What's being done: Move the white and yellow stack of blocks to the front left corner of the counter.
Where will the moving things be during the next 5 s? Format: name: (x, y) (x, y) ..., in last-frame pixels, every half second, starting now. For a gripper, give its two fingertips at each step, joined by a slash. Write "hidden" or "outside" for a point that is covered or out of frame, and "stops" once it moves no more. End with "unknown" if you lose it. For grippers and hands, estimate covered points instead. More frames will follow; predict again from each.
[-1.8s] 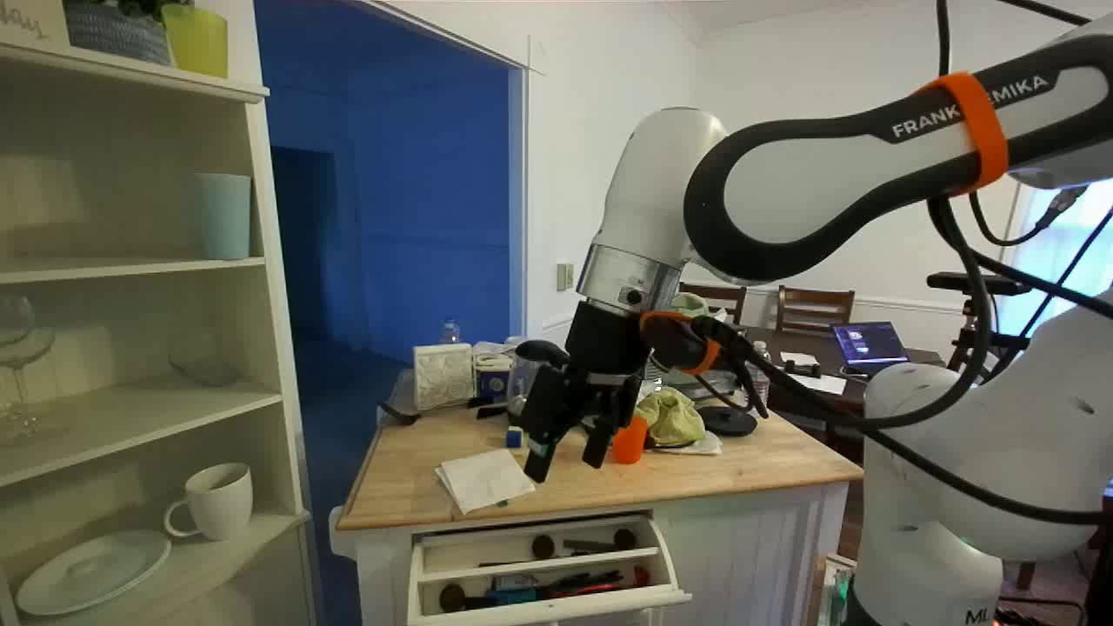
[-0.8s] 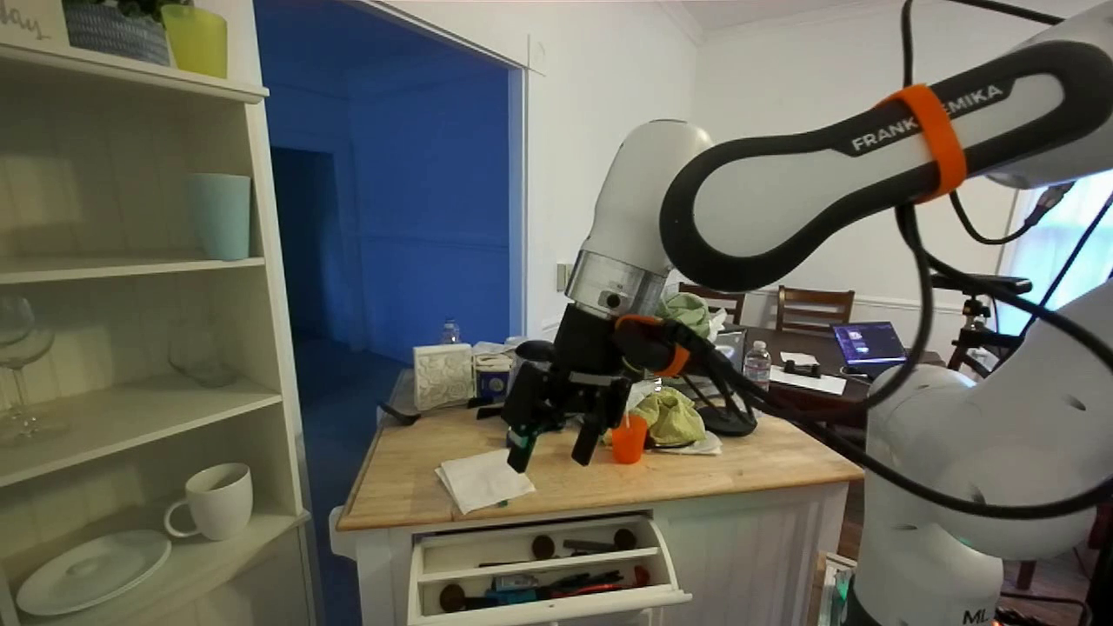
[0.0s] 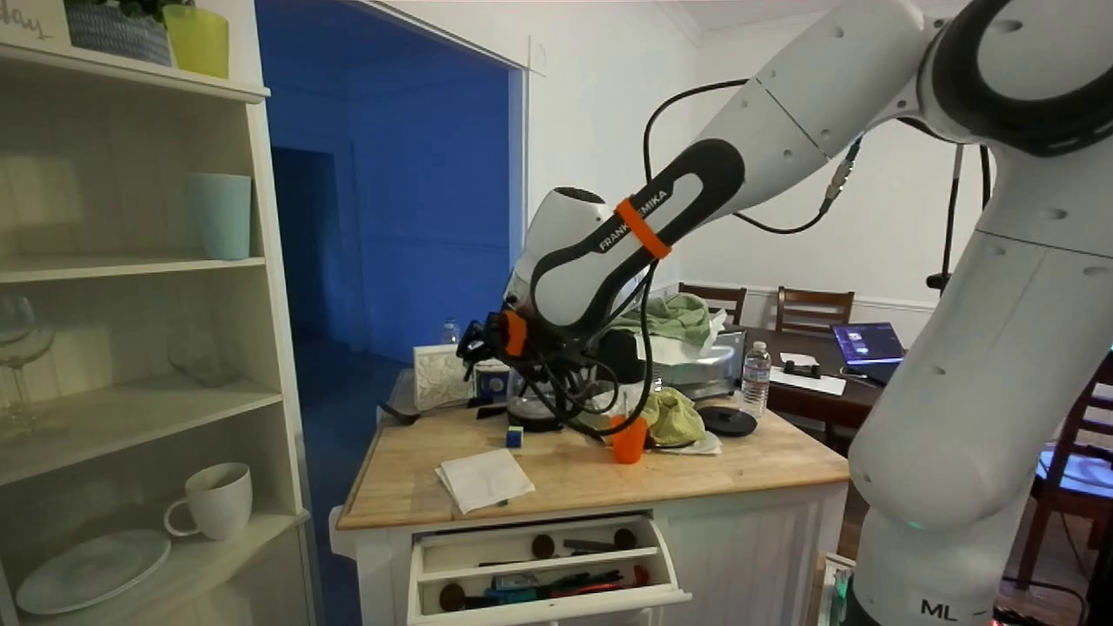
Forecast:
gripper: (517, 393)/(468, 378) (543, 386)/(499, 369) (551, 403)/(510, 385) (551, 402)/(510, 383) (550, 406)/(509, 389) (546, 420)/(506, 406) (529, 429)/(491, 418) (528, 428)/(491, 419) (532, 432)/(496, 424) (533, 437)/(497, 431) (524, 442)/(499, 438)

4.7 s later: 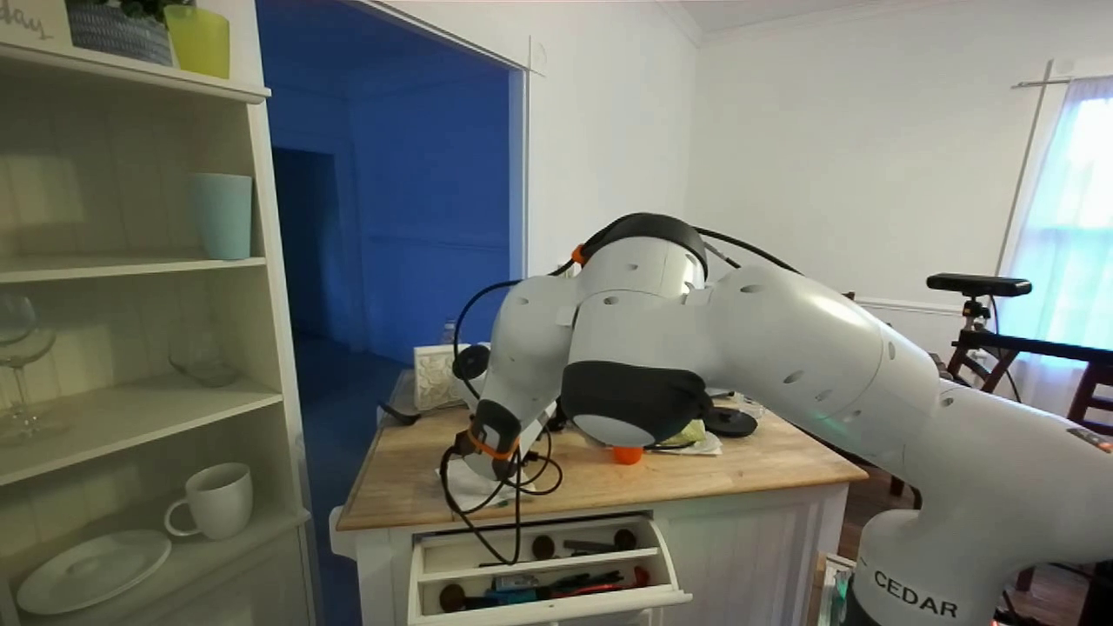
blue and pale green block stack: hidden hidden hidden hidden hidden (454, 425) (446, 431) (417, 443) (404, 451) (405, 465) (399, 472)
gripper: (530, 440)/(496, 435) (519, 441)/(504, 439) (518, 440)/(505, 436) (499, 433)/(487, 429) (474, 431)/(464, 425) (456, 425)/(448, 419) (456, 432)/(447, 427) (414, 444)/(407, 438) (405, 451)/(400, 444) (407, 467)/(401, 460) (401, 476)/(395, 468)

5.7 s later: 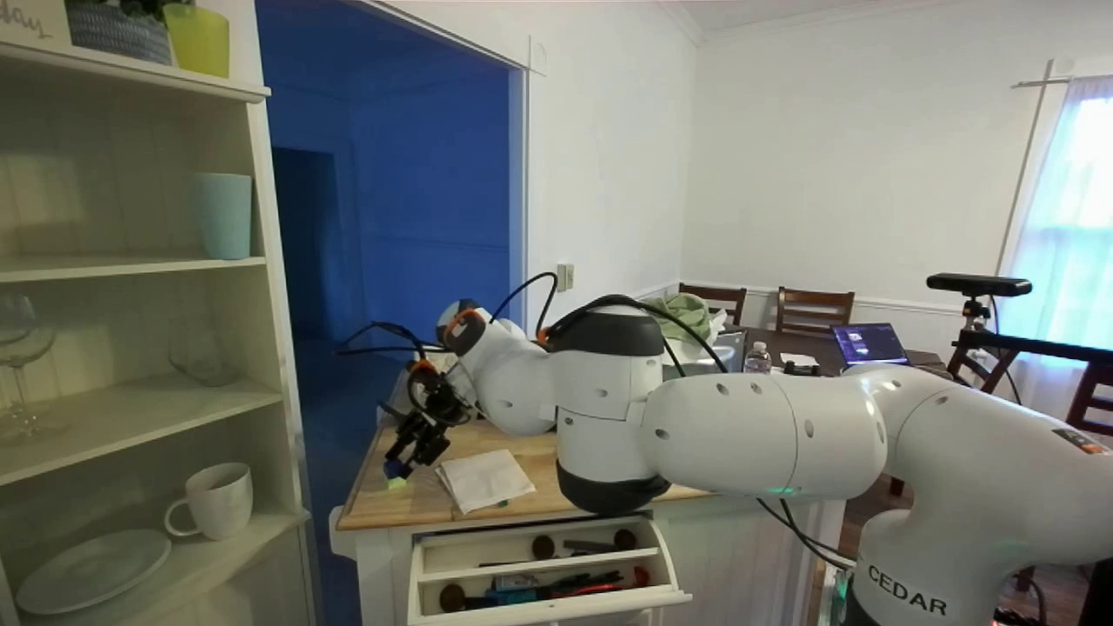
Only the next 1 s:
gripper: (401, 479)/(390, 463) (420, 447)/(396, 431) (456, 415)/(421, 407)

